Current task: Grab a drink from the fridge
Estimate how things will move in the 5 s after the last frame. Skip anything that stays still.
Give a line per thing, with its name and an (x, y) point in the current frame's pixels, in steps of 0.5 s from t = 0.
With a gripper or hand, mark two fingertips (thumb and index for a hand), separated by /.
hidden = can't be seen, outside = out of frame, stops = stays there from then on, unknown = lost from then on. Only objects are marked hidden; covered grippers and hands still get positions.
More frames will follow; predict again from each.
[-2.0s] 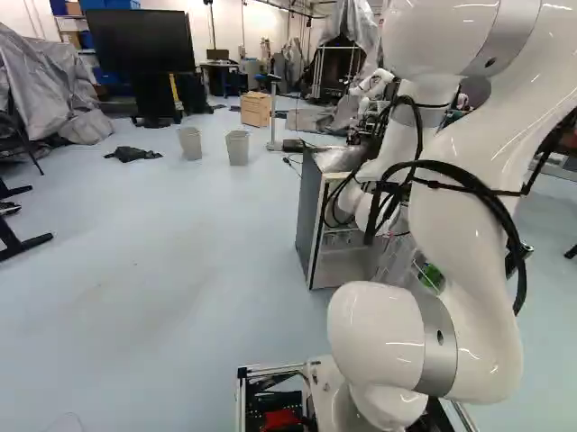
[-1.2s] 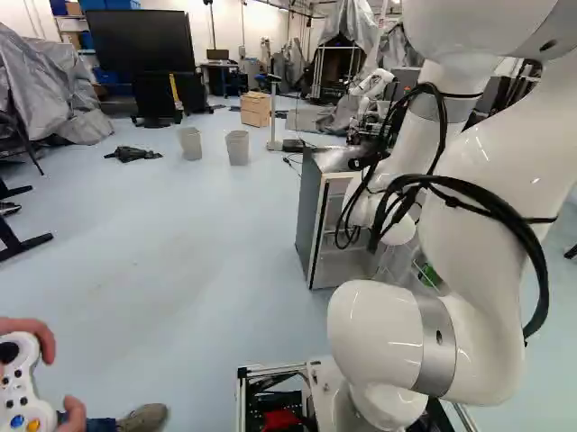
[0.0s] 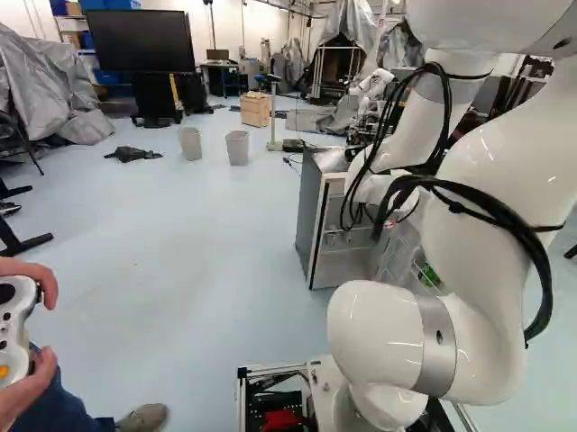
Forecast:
white game controller: (7, 333) (4, 338) (2, 344) (1, 342) (1, 339) (1, 335) (1, 331) (1, 331) (1, 331) (1, 334) (2, 338)
hand on the left: (0, 297)/(50, 308) (0, 305)/(40, 317) (0, 313)/(31, 327) (0, 312)/(28, 326) (0, 312)/(26, 326) (0, 313)/(24, 327) (0, 313)/(22, 328) (0, 313)/(24, 329) (0, 314)/(22, 330) (0, 312)/(26, 327) (0, 312)/(32, 327)
hand on the right: (2, 394)/(46, 349) (1, 400)/(35, 360) (0, 405)/(22, 371) (0, 403)/(20, 369) (0, 401)/(21, 369) (0, 398)/(22, 369) (0, 396)/(23, 369) (0, 395)/(27, 368) (0, 394)/(31, 367) stops
robot's right gripper: (358, 185)/(371, 183) (359, 175)/(372, 173) (358, 163)/(372, 161) (353, 150)/(366, 148) (347, 142)/(359, 139) (341, 141)/(352, 139) (338, 146)/(349, 143) (337, 150)/(348, 148) (337, 150)/(348, 150) (337, 152)/(348, 152) (331, 152)/(355, 152)

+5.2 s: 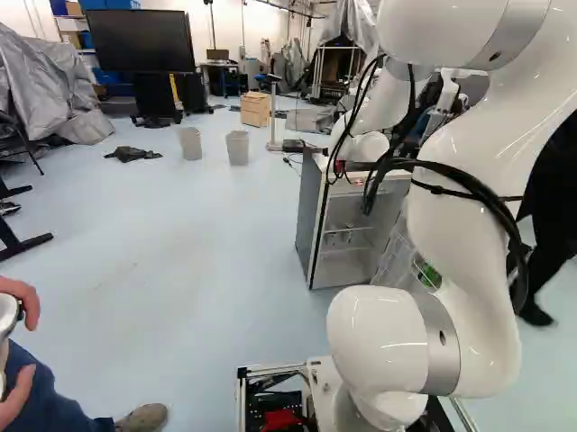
hand on the left: (0, 313)/(32, 328) (0, 328)/(23, 346) (0, 337)/(18, 356) outside outside outside outside outside outside outside outside
hand on the right: (0, 403)/(32, 366) (0, 413)/(22, 385) (0, 419)/(16, 396) outside outside outside outside outside outside outside outside
robot's right gripper: (329, 153)/(360, 153) (338, 156)/(371, 157) (351, 157)/(385, 159) (368, 162)/(402, 170) (386, 164)/(418, 181) (395, 170)/(424, 193) (400, 175)/(425, 202) (414, 176)/(438, 205) (427, 176)/(450, 205) (445, 174)/(468, 203) (459, 175)/(483, 205)

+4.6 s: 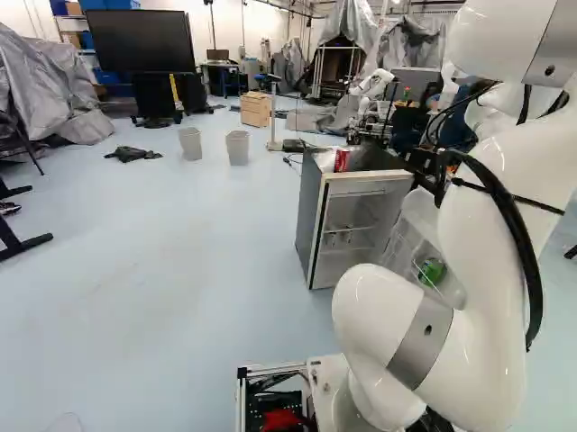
black mini fridge door: (435, 254) (435, 254) (435, 254) (435, 254) (435, 254) (434, 254) (434, 254) (433, 255) (430, 257) (426, 259) (420, 260)
green soda can: (432, 272) (432, 272) (432, 272) (432, 272) (432, 272) (431, 272) (430, 272) (428, 272) (423, 272) (417, 271) (408, 270)
robot's right gripper: (448, 174)/(472, 204) (461, 175)/(485, 206) (462, 178)/(483, 209) (464, 184)/(486, 215) (469, 193)/(493, 225) (473, 200)/(500, 234) (470, 201)/(497, 235) (463, 201)/(490, 235) (456, 202)/(483, 235) (448, 202)/(475, 236) (437, 201)/(464, 235)

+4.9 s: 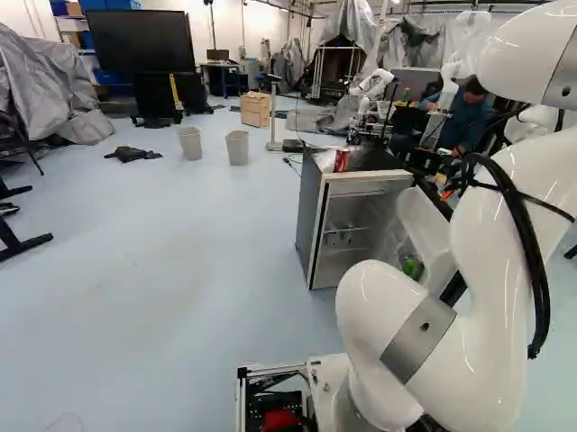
black mini fridge door: (421, 260) (414, 261) (407, 262) (398, 261) (390, 260) (381, 257) (375, 253) (370, 249) (366, 246) (364, 242) (363, 239)
green soda can: (410, 270) (401, 269) (393, 267) hidden hidden hidden hidden hidden hidden hidden hidden
robot's right gripper: (439, 202)/(466, 235) (426, 200)/(453, 232) (411, 197)/(438, 229) (396, 195)/(424, 225) (382, 193)/(409, 222) (368, 191)/(396, 218) (354, 189)/(382, 214) (341, 186)/(369, 210) (330, 185)/(358, 207) (321, 184)/(350, 205) (326, 193)/(357, 213)

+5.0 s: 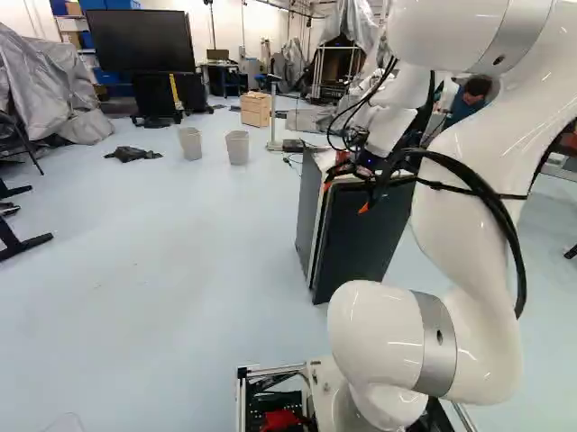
robot's right gripper: (326, 193)/(357, 213) (341, 203)/(378, 216) (353, 214)/(391, 218) (359, 219)/(394, 215) (360, 222)/(391, 213) (358, 220)/(390, 211) (356, 217)/(387, 208) (355, 215)/(385, 205) (354, 213)/(383, 203) stops

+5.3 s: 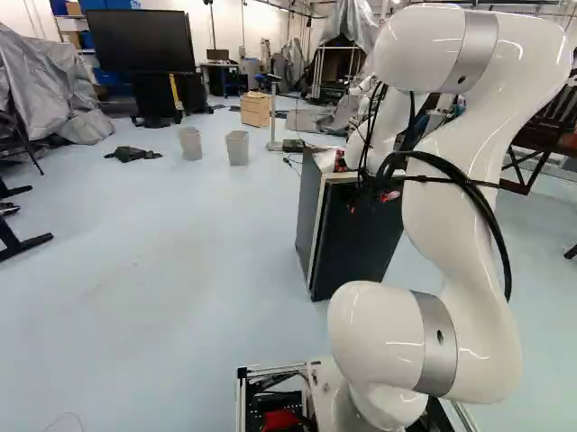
robot's right gripper: (352, 210)/(381, 201) (351, 208)/(379, 199) (349, 206)/(378, 197) (349, 206)/(378, 196) (352, 211)/(382, 202) (349, 210)/(380, 200) (345, 198)/(378, 192) (344, 184)/(379, 182) (336, 162)/(371, 162) (329, 147)/(362, 148) (323, 152)/(354, 152)

